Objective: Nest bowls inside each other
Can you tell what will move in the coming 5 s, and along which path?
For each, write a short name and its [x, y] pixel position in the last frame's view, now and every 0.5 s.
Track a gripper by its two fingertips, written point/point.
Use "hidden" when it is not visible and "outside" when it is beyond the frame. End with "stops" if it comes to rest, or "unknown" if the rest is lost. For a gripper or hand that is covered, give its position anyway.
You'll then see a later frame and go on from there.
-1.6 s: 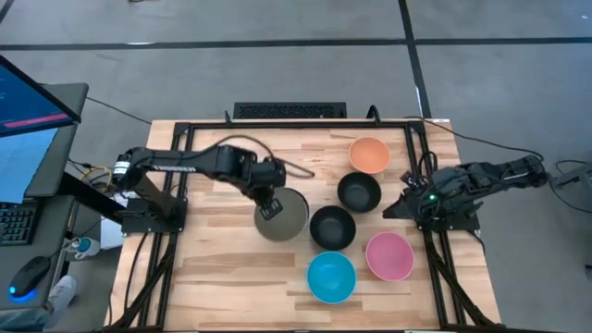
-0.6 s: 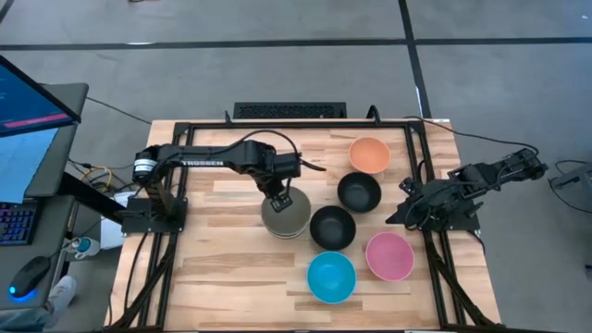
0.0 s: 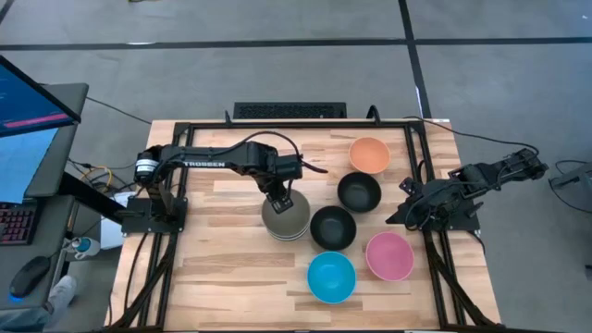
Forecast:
orange bowl: [369, 155] [369, 155] [369, 155] [369, 155] [369, 155] [369, 155] [369, 156] [368, 156] [362, 158] [347, 161] [331, 169]
robot's left gripper: [277, 189]/[279, 194] [283, 161]/[288, 170] [285, 162]/[288, 173] [300, 146]/[301, 157] [252, 134]/[255, 143] [232, 158]/[234, 165] [233, 171]/[235, 177] [232, 170]/[234, 175] stops
robot's right gripper: [385, 222]/[389, 218] [381, 211]/[386, 207] [383, 174]/[393, 176] [364, 153]/[370, 156] [378, 146]/[386, 151] [383, 156]/[393, 163] [377, 161]/[388, 168] [383, 165]/[387, 168] [380, 159]/[381, 160] [370, 154]/[370, 154] [333, 182]/[333, 182]

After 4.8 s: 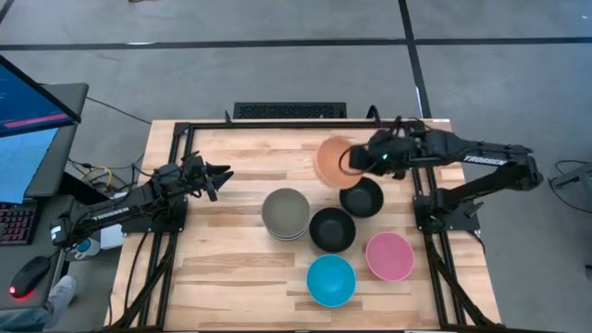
orange bowl: [339, 163] [319, 179] [300, 195] [288, 207] stops
robot's right gripper: [355, 167]/[356, 168] [316, 199]/[316, 199] [304, 207]/[304, 207] [306, 201]/[307, 201] [304, 203]/[311, 201] [307, 201]/[312, 200] [306, 199]/[309, 198] [308, 196]/[316, 194] [345, 167]/[356, 163] [375, 184]/[381, 184] [377, 192]/[386, 191]

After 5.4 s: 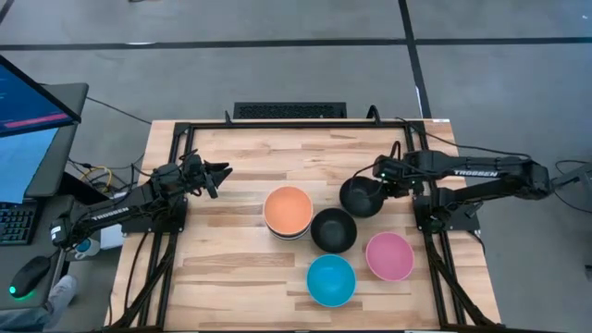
black bowl: [361, 197] [361, 197] [360, 197] [355, 187] [333, 182] [301, 197] [289, 204] stops
blue bowl: [331, 280] [331, 280] [330, 286] [329, 295] stops
robot's right gripper: [375, 196]/[386, 195] [374, 197]/[383, 196] [371, 197]/[376, 196] [376, 185]/[376, 185] [350, 172]/[350, 172] [310, 179]/[311, 179] [302, 191]/[303, 190] [301, 192]/[305, 189] [317, 176]/[327, 168] [353, 212]/[363, 203] [344, 225]/[352, 219]

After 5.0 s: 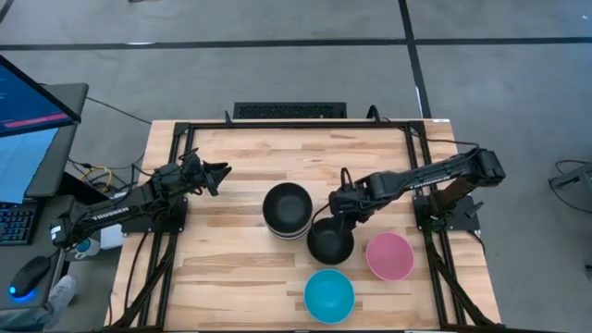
black bowl: [330, 241] [330, 242] [329, 242] [329, 242] [332, 241] [336, 233] [329, 207] [306, 193] [287, 194] [285, 202] [282, 204]
robot's right gripper: [344, 225]/[352, 219] [342, 228]/[350, 222] [340, 234]/[347, 229] [345, 232]/[347, 230] [347, 235]/[350, 234] [346, 234]/[346, 234] [358, 190]/[359, 190] [314, 180]/[315, 180] [303, 182]/[304, 182] [300, 187]/[301, 186] [298, 189]/[304, 184]

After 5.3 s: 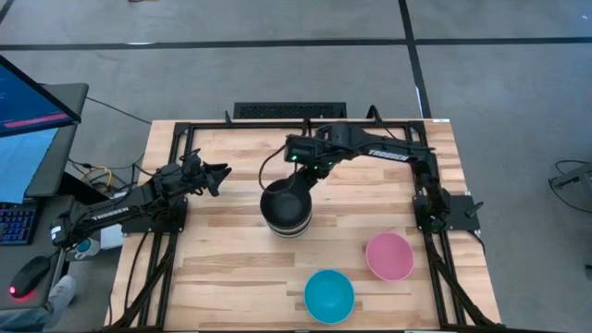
robot's right gripper: [305, 179]/[311, 174] [341, 139]/[347, 134] [364, 179]/[368, 176] [400, 196]/[402, 196] [414, 221]/[417, 218] [405, 248]/[408, 242] [401, 240]/[407, 231] [395, 241]/[403, 233] [394, 245]/[401, 237] [399, 242]/[404, 238] [397, 242]/[398, 242]

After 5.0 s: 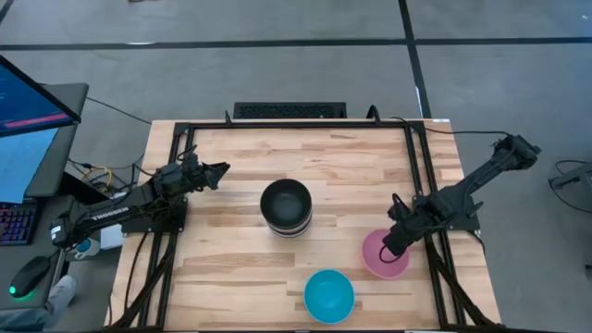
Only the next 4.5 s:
pink bowl: [386, 253] [353, 235] [321, 216] [293, 207] [286, 199] stops
robot's right gripper: [397, 242]/[398, 242] [380, 212]/[380, 212] [326, 168]/[326, 168] [303, 188]/[303, 188] [295, 180]/[295, 180] [300, 185]/[302, 183] [299, 184]/[300, 182] [296, 180]/[301, 174] [309, 173]/[312, 168] [342, 210]/[344, 204]

